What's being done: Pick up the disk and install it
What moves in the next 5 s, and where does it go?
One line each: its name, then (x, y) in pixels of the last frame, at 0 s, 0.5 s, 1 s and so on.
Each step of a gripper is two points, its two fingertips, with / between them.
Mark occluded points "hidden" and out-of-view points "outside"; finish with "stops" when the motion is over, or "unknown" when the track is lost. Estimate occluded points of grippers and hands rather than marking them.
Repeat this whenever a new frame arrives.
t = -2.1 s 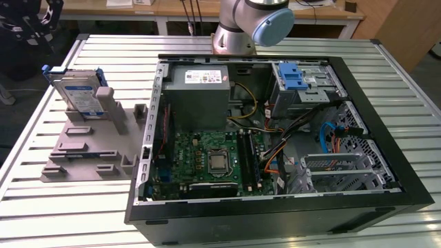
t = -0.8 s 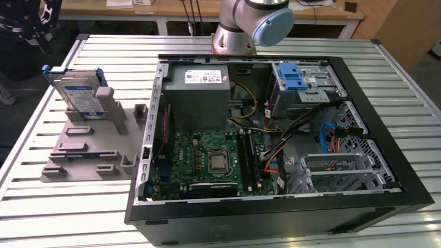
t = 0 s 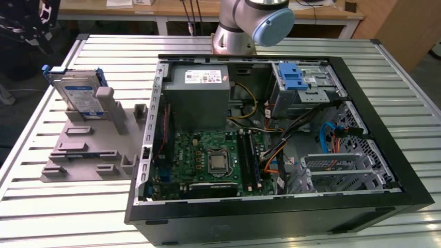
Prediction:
gripper: (52, 56)/(51, 56) (51, 56)/(51, 56) (51, 56)/(51, 56) (51, 56)/(51, 56) (51, 56)/(50, 57) (51, 57)/(50, 57) (50, 57)/(50, 57) (53, 54)/(48, 60) (56, 53)/(46, 64) (60, 54)/(46, 69) (62, 58)/(48, 73)

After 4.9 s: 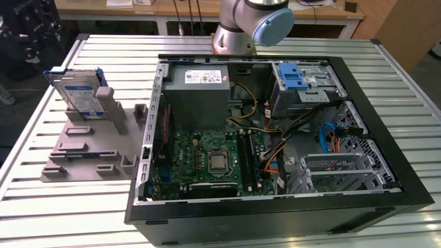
gripper: (61, 57)/(48, 72) (63, 60)/(50, 75) (63, 61)/(51, 76) (64, 62)/(52, 78) (65, 64)/(54, 79) (66, 66)/(55, 82) (67, 69)/(56, 84) (68, 71)/(58, 86) (70, 73)/(59, 88) (71, 75)/(61, 90) (72, 77)/(62, 92)

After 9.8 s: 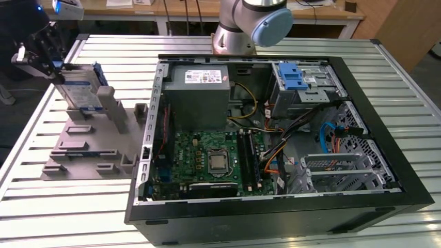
hard disk in blue caddy: (79, 88) (77, 85) (75, 81) (74, 79) (74, 79) (73, 77) (71, 74) (70, 72) (68, 69) (67, 66) (66, 63)
gripper: (66, 78)/(62, 86) (64, 74)/(59, 83) (61, 70)/(56, 79) (60, 67)/(54, 76) (59, 67)/(54, 76) (58, 66)/(53, 74) (57, 63)/(52, 71) (55, 60)/(50, 68) (53, 57)/(47, 65) (51, 54)/(46, 63) (49, 51)/(44, 60)

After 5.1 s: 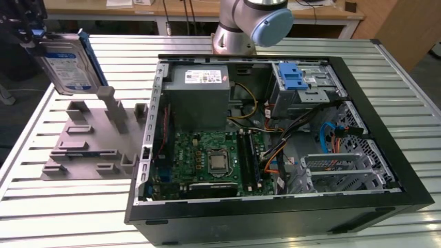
hard disk in blue caddy: (65, 63) (64, 60) (63, 58) (61, 55) (60, 52) (58, 48) (56, 44) (54, 41) (52, 37) (50, 32) (48, 28)
gripper: (49, 51)/(43, 59) (47, 48)/(41, 56) (46, 45)/(40, 53) (44, 42)/(38, 50) (42, 38)/(36, 46) (40, 34)/(33, 43) (38, 30)/(31, 39) (35, 26)/(28, 34) (33, 22)/(26, 30) (30, 17)/(23, 25) (27, 12)/(20, 20)

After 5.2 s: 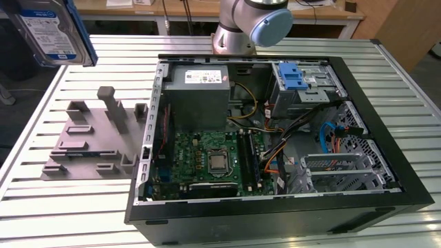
hard disk in blue caddy: (47, 26) (45, 21) (42, 16) (39, 12) (38, 9) (37, 7) (35, 8) (33, 11) (36, 13) (41, 14) (48, 15)
gripper: (26, 10)/(18, 17) (23, 4)/(15, 12) outside/(12, 6) outside/(8, 1) outside outside outside outside outside outside/(6, 1) outside/(14, 2)

